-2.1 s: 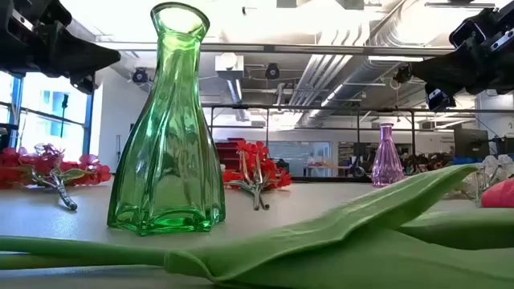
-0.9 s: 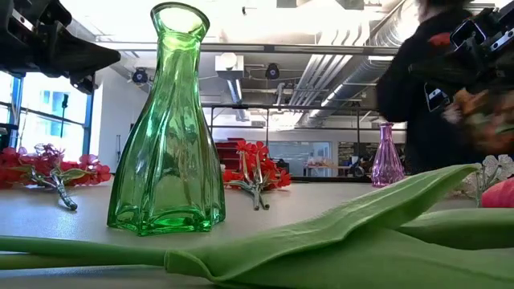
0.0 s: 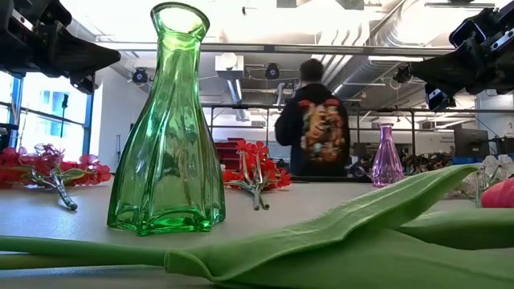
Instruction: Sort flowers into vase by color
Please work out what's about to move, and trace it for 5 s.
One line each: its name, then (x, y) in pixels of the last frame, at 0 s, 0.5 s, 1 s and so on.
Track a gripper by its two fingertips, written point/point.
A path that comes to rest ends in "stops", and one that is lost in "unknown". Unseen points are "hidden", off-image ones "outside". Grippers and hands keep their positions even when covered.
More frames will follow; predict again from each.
robot's left gripper: (122, 56)/(122, 56) (122, 56)/(122, 56) (122, 56)/(122, 56) (127, 49)/(127, 49) (128, 32)/(128, 32) (138, 50)/(137, 43) (145, 104)/(148, 96) (149, 99)/(152, 91) (172, 111)/(181, 97) (209, 103)/(218, 92) (233, 129)/(240, 124)
robot's right gripper: (411, 70)/(411, 70) (411, 70)/(411, 70) (410, 70)/(410, 70) (398, 51)/(398, 51) (400, 57)/(400, 57) (382, 75)/(382, 75) (352, 67)/(352, 68) (338, 78)/(341, 87) (339, 92)/(349, 112) (341, 93)/(352, 115) (343, 91)/(354, 113)

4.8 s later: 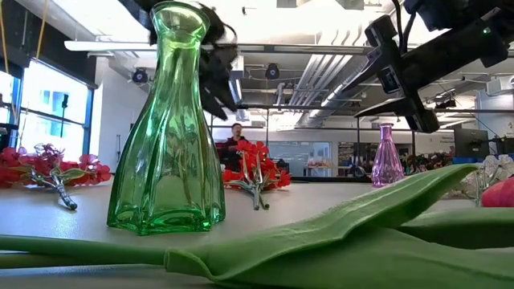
white flower sprig: hidden hidden hidden hidden hidden (236, 66) (241, 27) (243, 23) (247, 17) (255, 11) (269, 10)
robot's left gripper: (226, 118)/(234, 111) (230, 145)/(235, 145) (220, 168)/(221, 170) (214, 171)/(214, 171) (229, 129)/(229, 129) (236, 60)/(236, 60) (240, 25)/(240, 25) (249, 13)/(249, 13) (249, 9)/(249, 9) outside outside
robot's right gripper: (342, 92)/(353, 114) (344, 93)/(355, 116) (345, 100)/(357, 121) (344, 99)/(355, 120) (334, 73)/(341, 96) (346, 30)/(348, 57) outside/(324, 24) outside/(276, 18) (268, 3)/(268, 9) (264, 22)/(264, 23) (270, 16)/(270, 16)

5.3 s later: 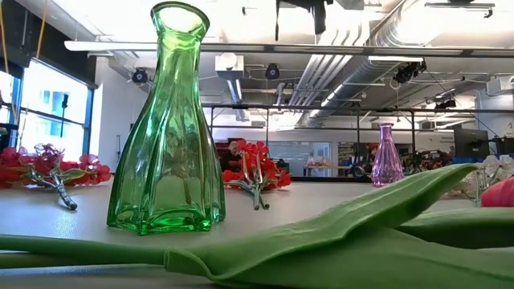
white flower sprig: (277, 11) (276, 13) (277, 13) (272, 13) (253, 12) (251, 8) (248, 6) hidden hidden hidden (186, 6)

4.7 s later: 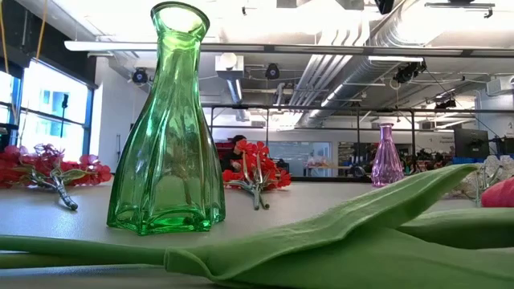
green glass vase: (169, 136) (169, 136) (169, 136) (157, 137) (150, 138) stops
white flower sprig: hidden (186, 6) (182, 24) (168, 44) (158, 55) (154, 52) (150, 50) (151, 59) (158, 80) stops
robot's left gripper: outside outside outside outside outside outside outside outside outside (177, 43)/(137, 3) (188, 49)/(168, 12)

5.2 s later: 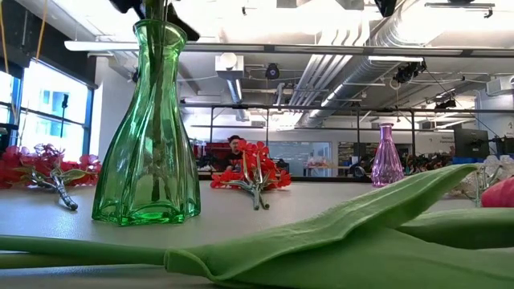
white flower sprig: (483, 180) (483, 180) (483, 180) (483, 180) (483, 180) (483, 180) (483, 180) (483, 180) (483, 180) (483, 180) (481, 161)
robot's left gripper: (199, 37)/(185, 0) (250, 21)/outside outside outside (287, 4)/outside (273, 35)/(281, 14) (279, 37)/(285, 14) (275, 42)/(281, 19) (272, 46)/(278, 24) stops
robot's right gripper: outside outside outside outside (358, 39)/(374, 58) (378, 81)/(406, 94) (447, 125)/(490, 128) (464, 149)/(508, 147) (468, 187)/outside (479, 209)/outside outside

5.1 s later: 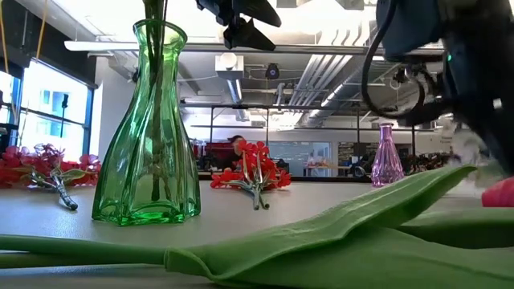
white flower sprig: (480, 157) (423, 80) (367, 11) (337, 6) hidden hidden hidden hidden (259, 4) (265, 2) (265, 1)
robot's left gripper: (272, 46)/(278, 24) (286, 24)/outside (290, 16)/outside outside outside outside outside outside outside outside outside
robot's right gripper: outside (419, 82)/(419, 82) (351, 7)/(351, 7) outside outside outside outside outside outside outside outside

